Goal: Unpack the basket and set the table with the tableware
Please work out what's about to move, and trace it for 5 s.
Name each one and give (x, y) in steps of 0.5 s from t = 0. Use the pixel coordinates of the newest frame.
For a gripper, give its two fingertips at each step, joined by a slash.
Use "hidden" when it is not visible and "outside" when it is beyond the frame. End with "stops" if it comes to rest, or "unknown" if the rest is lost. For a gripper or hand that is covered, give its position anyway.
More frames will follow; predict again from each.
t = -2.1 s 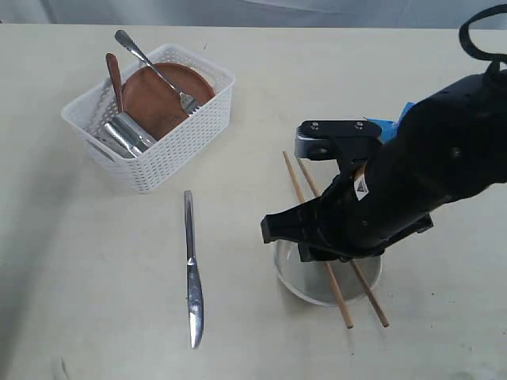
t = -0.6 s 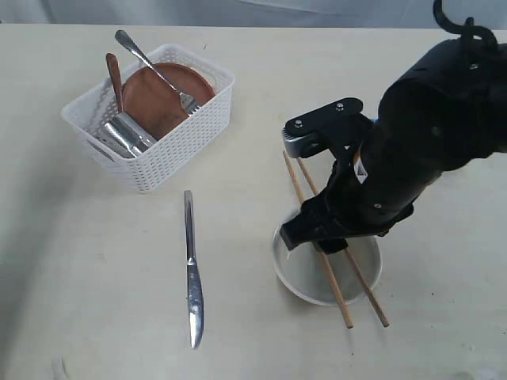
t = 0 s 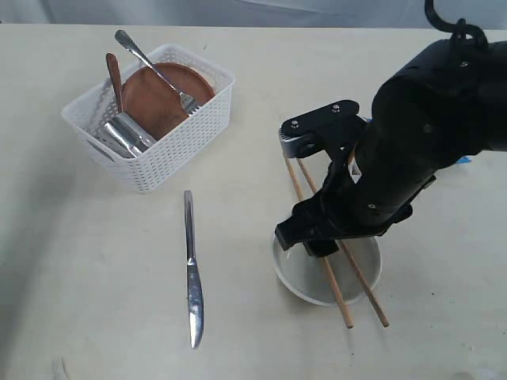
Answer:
wooden chopstick: (317, 239) (317, 239) (317, 239) (316, 242) (320, 252) (317, 243) (321, 235) (322, 233) (319, 235) stops
wooden chopstick: (341, 239) (341, 239) (341, 240) (329, 253) (331, 265) (324, 256) (327, 247) (327, 246) (325, 248) stops
white bowl: (327, 255) (327, 255) (327, 255) (327, 255) (321, 254) (317, 255) stops
robot's right gripper: (306, 248)/(355, 225) (303, 260)/(352, 239) (310, 269)/(345, 254) (317, 273)/(330, 269) (320, 284)/(335, 281) (309, 277)/(324, 277) (311, 259)/(326, 260) (311, 265)/(326, 266) (308, 266)/(323, 268) (300, 263)/(330, 267) (320, 212)/(352, 212)

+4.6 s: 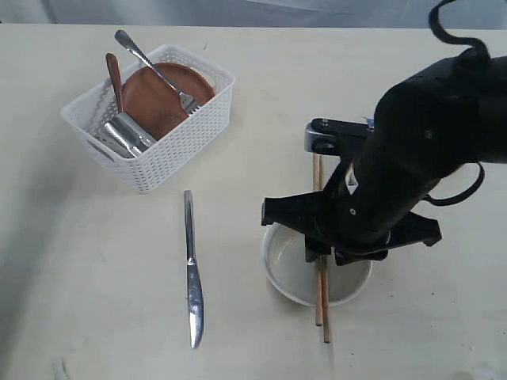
brown wooden spoon: (120, 101) (120, 101) (120, 101) (120, 101) (120, 101) (120, 101) (120, 101) (120, 101) (119, 100) (113, 98) (107, 91)
metal fork: (160, 75) (160, 75) (160, 75) (160, 75) (160, 75) (160, 75) (160, 75) (160, 75) (157, 77) (153, 80) (150, 82)
white plastic basket: (148, 117) (148, 117) (148, 117) (148, 117) (148, 117) (148, 117) (148, 117) (148, 117) (145, 118) (135, 121) (129, 123)
round brown plate: (168, 104) (168, 104) (168, 104) (168, 104) (168, 104) (168, 104) (168, 104) (168, 104) (165, 105) (157, 108) (152, 109)
shiny steel cup: (128, 141) (128, 141) (128, 141) (128, 141) (128, 141) (128, 141) (128, 141) (128, 141) (122, 141) (104, 142) (93, 142)
robot's left gripper: outside outside (89, 5)/(89, 5) (85, 53)/(121, 47) (108, 67)/(140, 60) (107, 63)/(139, 56) (103, 56)/(135, 50) (109, 59)/(141, 52) (120, 63)/(126, 61) (120, 62)/(126, 61) (122, 53)/(128, 52)
robot's right gripper: (303, 255)/(334, 258) (333, 206)/(365, 202) (394, 220)/(394, 220) (418, 232)/(418, 232) (418, 232)/(418, 232) (414, 225)/(414, 225) (412, 222)/(412, 222) stops

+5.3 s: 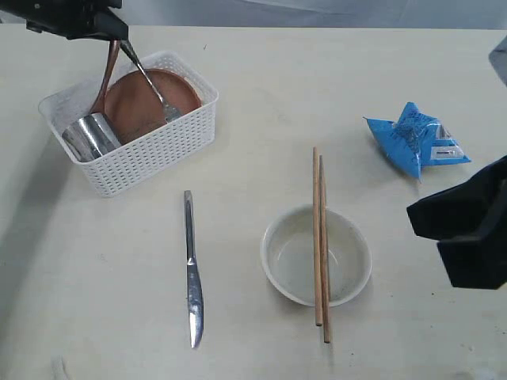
brown wooden spoon: (105, 82) (97, 61) (120, 70) (143, 80) (164, 92) (184, 110) (204, 127) (211, 125) (218, 124) (306, 85) (430, 235)
robot's left gripper: (120, 34)/(126, 33) outside outside outside outside (215, 23)/(220, 17) (207, 21)/(213, 15) (207, 21)/(213, 15) (207, 21)/(213, 15) outside outside
robot's right gripper: (411, 220)/(411, 220) (411, 220)/(411, 220) (409, 214)/(409, 214) (375, 145)/(375, 145) (267, 139)/(306, 134) (212, 148)/(266, 144) (198, 134)/(251, 129) (178, 138)/(229, 129) (195, 141)/(213, 138) (280, 92)/(294, 95) (430, 253)/(445, 253)

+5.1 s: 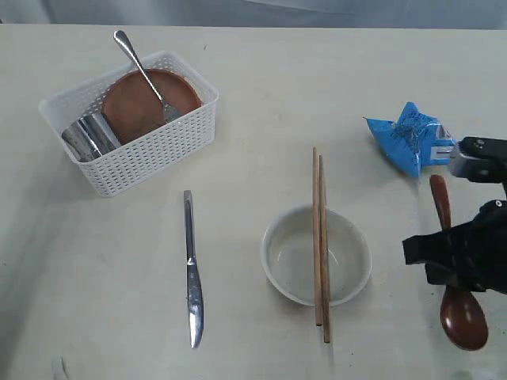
brown wooden spoon: (455, 265) (430, 278) (427, 275) (425, 277) (424, 279) stops
white plastic basket: (129, 123) (129, 123) (129, 123) (129, 123) (129, 123) (129, 123) (130, 124) (133, 128) stops
shiny steel cup: (93, 142) (93, 142) (93, 142) (93, 142) (93, 142) (93, 142) (95, 144) (106, 151) (113, 155) stops
robot's left gripper: outside outside outside outside outside (46, 63)/(54, 66) (59, 79)/(59, 79) (58, 107)/(58, 107) (47, 44)/(78, 45) (83, 46)/(109, 40) (101, 50)/(126, 42)
robot's right gripper: (428, 274)/(443, 275) (412, 286)/(425, 286) (410, 283)/(423, 283) (402, 282)/(428, 282) (402, 239)/(429, 239) (419, 200)/(447, 203) (419, 205)/(446, 209) stops

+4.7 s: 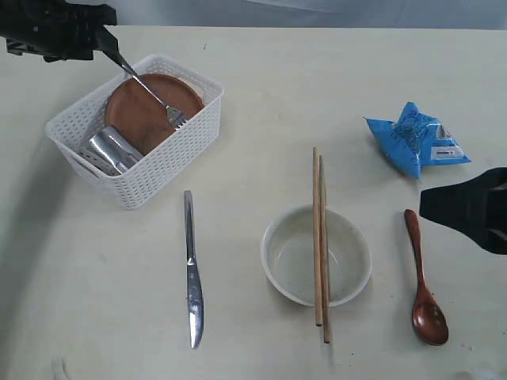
metal fork: (147, 87) (147, 87) (143, 89) (137, 93) (132, 95) (132, 83) (150, 62) (150, 77) (149, 113) (164, 176) (172, 163)
robot's left gripper: (92, 54)/(117, 47) (106, 52)/(129, 44) (114, 66)/(136, 58) (125, 60)/(127, 60) (126, 58)/(127, 57) (127, 44)/(128, 44) (144, 10)/(145, 9) outside (148, 54)/(148, 53) (178, 96)/(178, 95) (176, 87)/(177, 86)
robot's right gripper: (418, 205)/(445, 207) (418, 203)/(445, 206) (418, 202)/(445, 205) (418, 202)/(445, 205) (418, 202)/(445, 205) (419, 202)/(446, 204) (421, 203)/(451, 204) (423, 164)/(468, 165) (331, 195)/(372, 186) (181, 179)/(230, 161) (152, 175)/(186, 165)

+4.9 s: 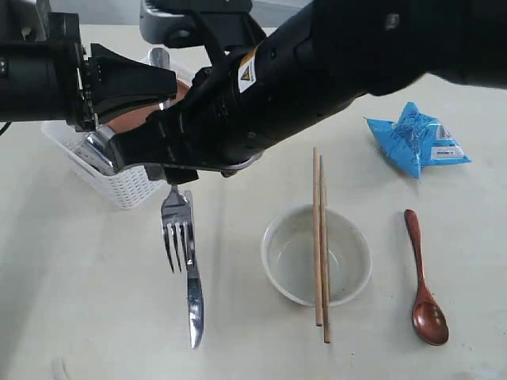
metal fork: (170, 163) (184, 163) (190, 180) (186, 228) (193, 245) (196, 255) (206, 267) (215, 275) (225, 280) stops
robot's left gripper: (177, 87)/(177, 86) (172, 88)/(180, 64) (103, 43)/(108, 4) (91, 20)/(91, 19) stops
robot's right gripper: (144, 168)/(191, 155) (167, 167)/(170, 167) (180, 182)/(183, 181) (174, 253)/(177, 252) (188, 248)/(191, 248) (190, 262)/(193, 262) (198, 271)/(201, 271) (206, 281)/(209, 280) (220, 282)/(222, 281) (210, 283)/(232, 280) (204, 273)/(226, 269)

